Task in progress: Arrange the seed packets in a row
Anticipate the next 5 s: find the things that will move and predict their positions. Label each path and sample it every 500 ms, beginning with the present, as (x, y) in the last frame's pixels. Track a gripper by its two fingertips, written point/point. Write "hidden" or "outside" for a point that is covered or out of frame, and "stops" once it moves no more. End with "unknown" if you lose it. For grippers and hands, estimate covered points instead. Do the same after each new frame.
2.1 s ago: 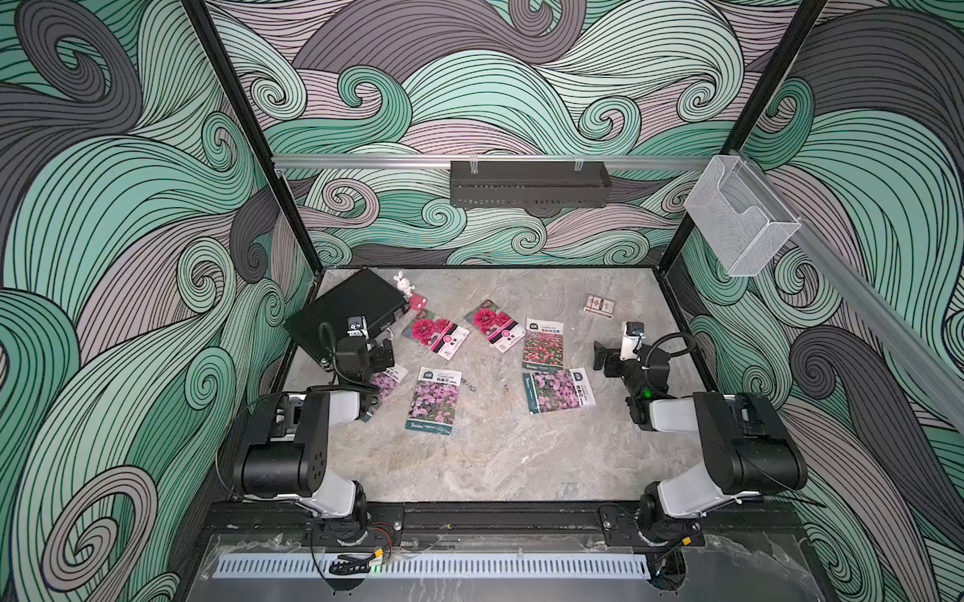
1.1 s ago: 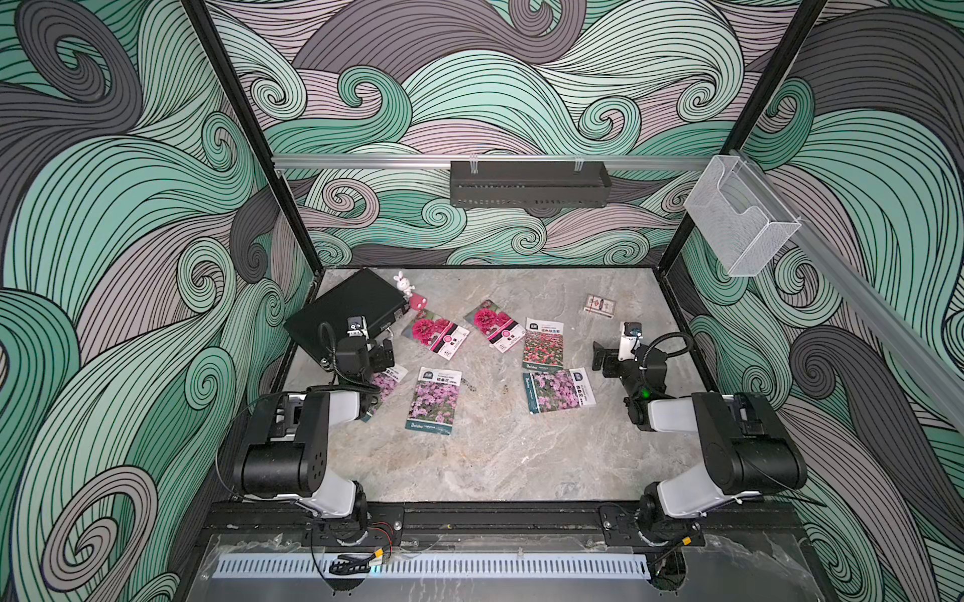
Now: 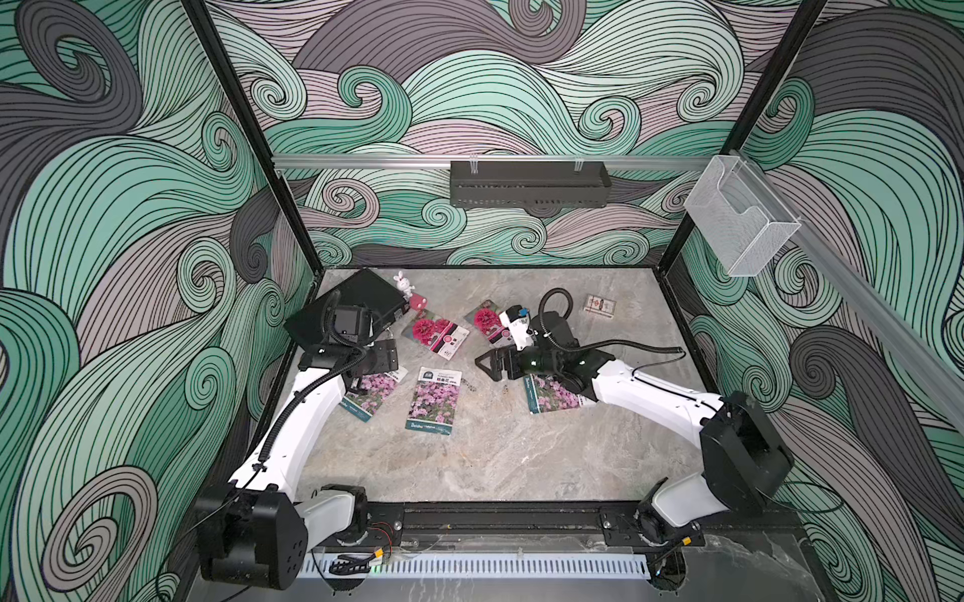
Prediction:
robot's left gripper: (358, 360)/(393, 355) (367, 401)/(397, 390) (358, 408)/(385, 390) (362, 411)/(384, 389) (370, 406)/(388, 383) (383, 400)/(401, 377) (378, 385)/(400, 363) (361, 405)/(383, 383) (369, 416)/(388, 392) (378, 406)/(396, 383) (386, 405)/(405, 383)
robot's right gripper: (476, 361)/(503, 353) (470, 385)/(495, 376) (472, 391)/(495, 381) (472, 393)/(495, 383) (474, 396)/(496, 387) (473, 399)/(495, 390) (466, 400)/(486, 398) (461, 399)/(481, 397) stops

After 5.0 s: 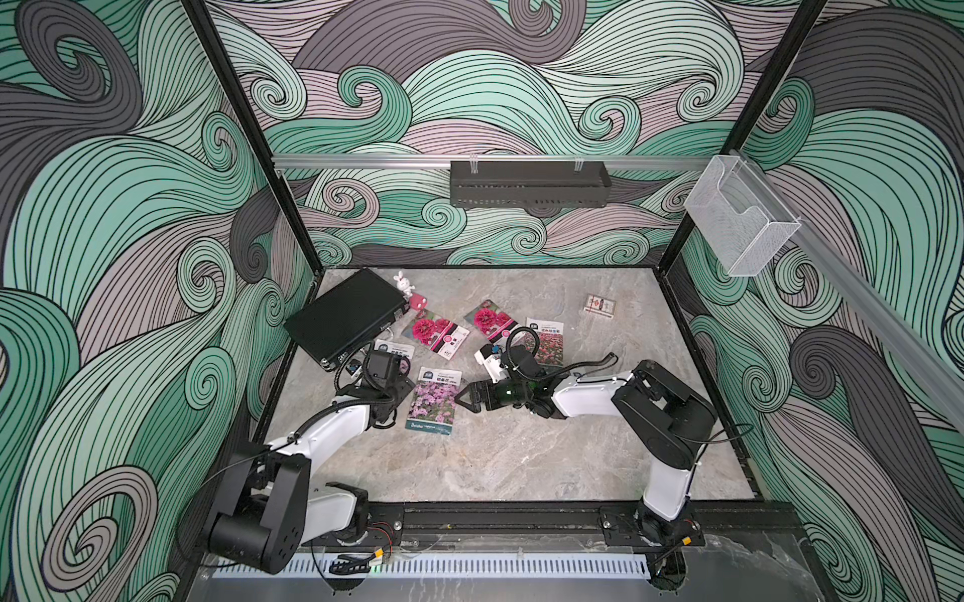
robot's left gripper: (386, 405)/(404, 382) (383, 392)/(403, 371) (383, 395)/(404, 374) (392, 400)/(415, 382) (412, 413)/(438, 404) (413, 428)/(439, 423) (421, 417)/(447, 414) (416, 397)/(441, 395) (412, 378)/(438, 375) (390, 373)/(415, 363) (389, 378)/(413, 366)
robot's right gripper: (455, 400)/(477, 395) (449, 386)/(470, 384) (442, 384)/(452, 384) (447, 382)/(463, 380) (476, 369)/(497, 363) (496, 376)/(518, 369) (504, 373)/(525, 365) (507, 375)/(528, 367) (496, 379)/(516, 372) (461, 413)/(479, 398) (449, 417)/(466, 400)

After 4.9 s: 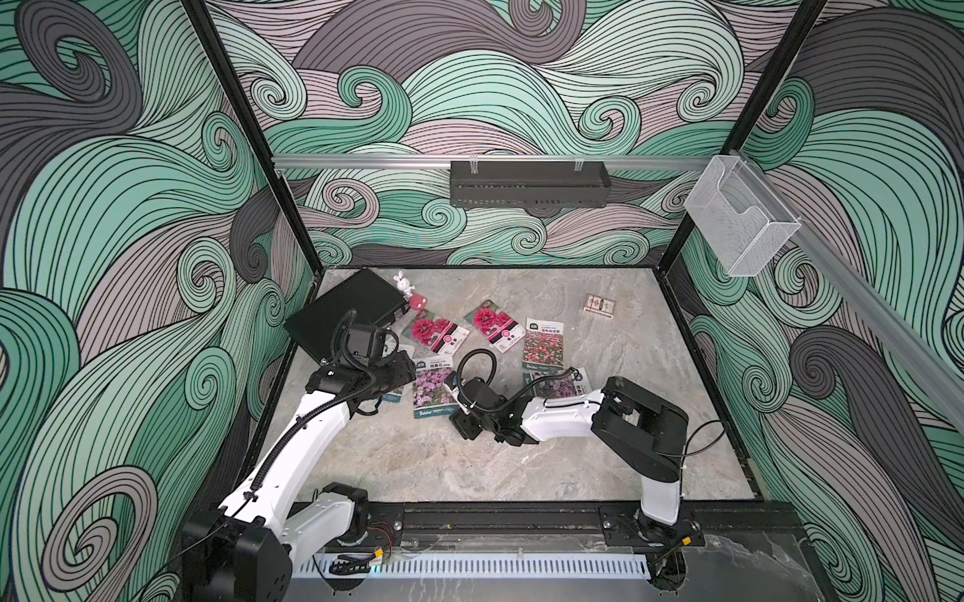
red flower seed packet: (435, 333) (435, 333) (435, 333) (435, 333) (435, 333) (436, 332) (442, 330) (471, 325) (490, 322) stops
red flower seed packet: (494, 325) (494, 325) (494, 325) (494, 325) (494, 325) (494, 325) (495, 325) (502, 324) (515, 321) stops
robot's left gripper: (389, 378)/(414, 366) (388, 375)/(412, 363) (385, 376)/(409, 364) (413, 355)/(436, 345) (428, 325)/(450, 321) (423, 331)/(444, 327) (430, 334)/(450, 330) (454, 329)/(474, 325) (489, 316)/(508, 313) (505, 329)/(525, 327) (510, 376)/(529, 377)
robot's right gripper: (452, 417)/(469, 399) (433, 410)/(451, 394) (437, 410)/(456, 394) (485, 318)/(505, 316) (491, 327)/(510, 324) (499, 333)/(518, 330) (502, 335)/(520, 333) (512, 331)/(530, 331) (560, 334)/(580, 341) (589, 380)/(610, 393) (590, 391)/(609, 406)

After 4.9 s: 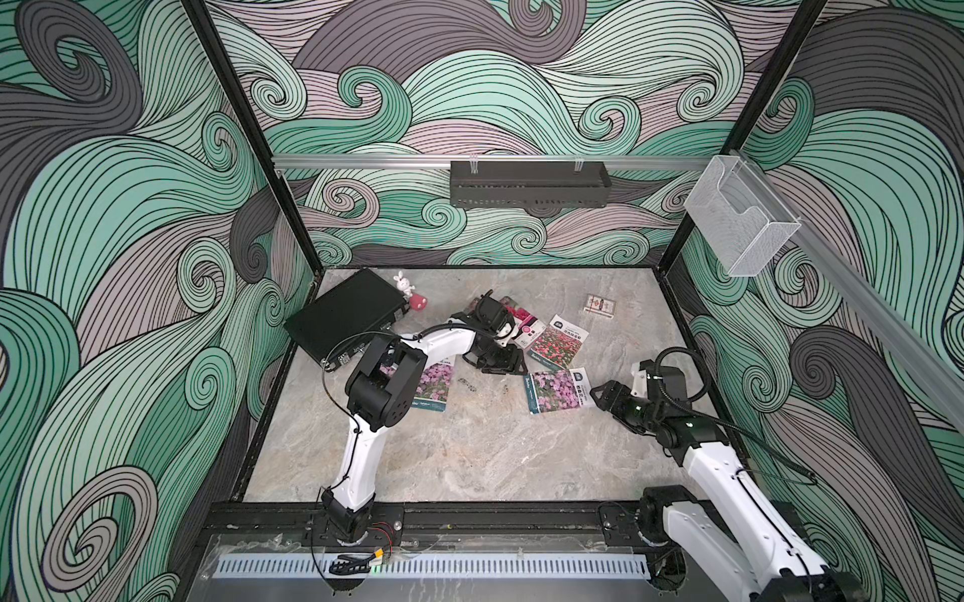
purple flower seed packet: (559, 390) (559, 390) (562, 392) (564, 397) (553, 397) (548, 396) (548, 396) (548, 396) (556, 401) (554, 392) (531, 363)
robot's left gripper: (507, 373)/(526, 373) (519, 373)/(536, 375) (526, 380)/(539, 382) (535, 384)/(536, 384) (522, 364)/(524, 364) (504, 346)/(506, 345) (508, 374)/(522, 373) (511, 376)/(526, 376) (528, 380)/(531, 381) (528, 379)/(529, 380) (508, 327)/(509, 326)
robot's right gripper: (591, 391)/(610, 406) (591, 389)/(609, 403) (590, 390)/(609, 404) (591, 389)/(610, 402) (583, 381)/(603, 392) (568, 369)/(586, 382) (571, 371)/(589, 385) (572, 373)/(590, 387) (572, 375)/(590, 388) (574, 376)/(592, 389) (572, 360)/(587, 377)

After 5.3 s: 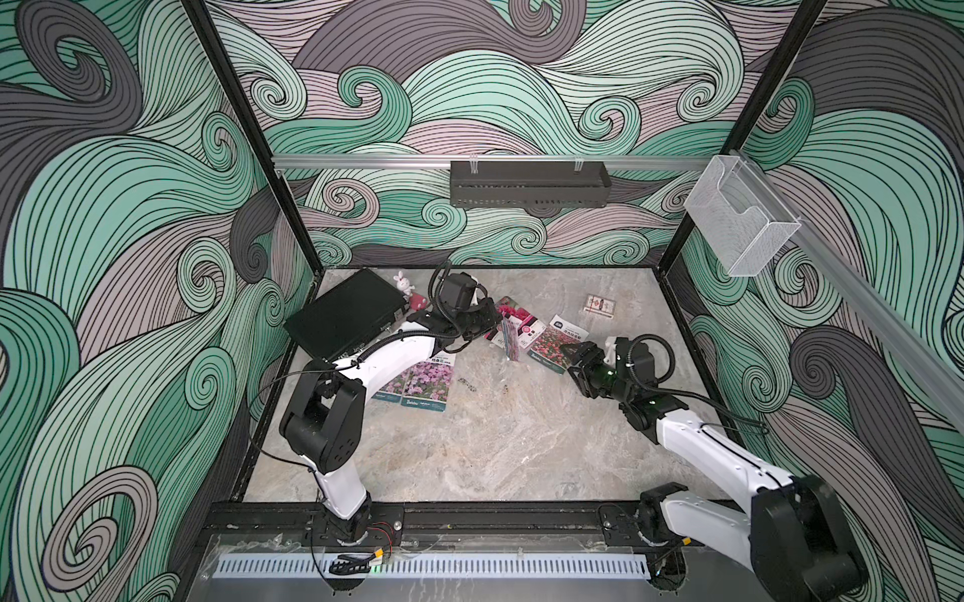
purple flower seed packet: (509, 340) (511, 337) (513, 337) (516, 337) (516, 340) (515, 349) (514, 359) (508, 372) (490, 386) (481, 381) (477, 383)
robot's left gripper: (501, 318)/(502, 317) (501, 314)/(502, 313) (502, 320)/(502, 320) (499, 325)/(500, 325) (493, 335)/(494, 335) (487, 345)/(488, 345) (472, 346)/(484, 343) (448, 340)/(462, 336) (428, 344)/(442, 339) stops
robot's right gripper: (560, 347)/(568, 368) (523, 349)/(523, 376) (515, 336)/(506, 361) (518, 339)/(513, 353) (524, 338)/(522, 344) (524, 334)/(525, 338) (522, 340)/(525, 342) (511, 370)/(514, 371) (492, 381)/(495, 383) (486, 377)/(490, 378) (481, 378)/(490, 382)

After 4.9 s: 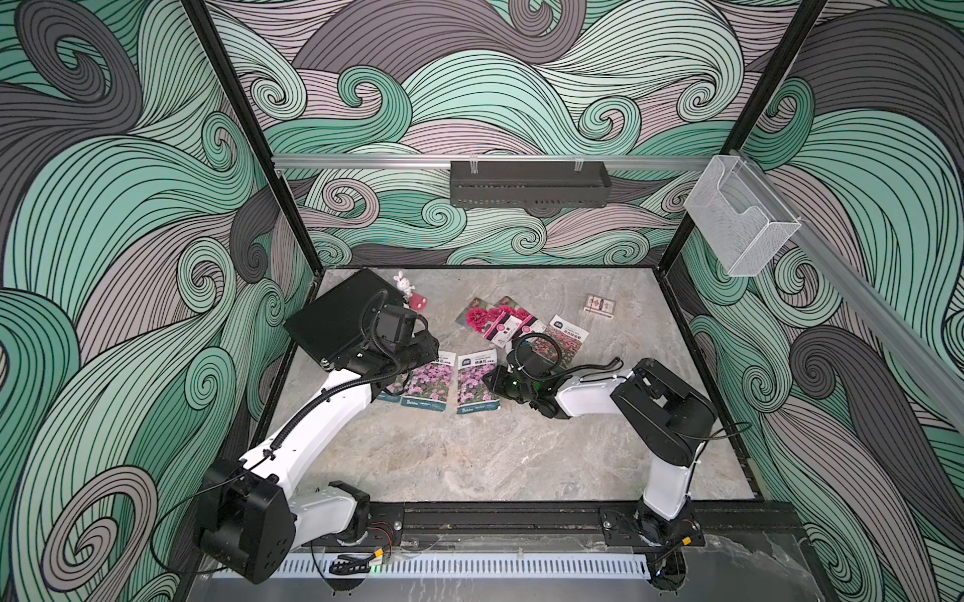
robot's left gripper: (422, 349)/(437, 343) (423, 351)/(437, 344) (422, 353)/(437, 346) (420, 374)/(433, 367) (427, 385)/(439, 378) (451, 375)/(463, 370) (455, 373)/(467, 368) (458, 372)/(469, 368) (458, 351)/(469, 346) (453, 329)/(466, 325) (468, 331)/(479, 327)
robot's right gripper: (483, 378)/(489, 380) (484, 377)/(505, 381) (493, 387)/(512, 388) (490, 380)/(508, 380) (487, 384)/(504, 385) (503, 372)/(518, 376) (505, 375)/(520, 378) (506, 377)/(521, 380) (504, 380)/(519, 383) (496, 344)/(512, 348) (515, 325)/(529, 332)

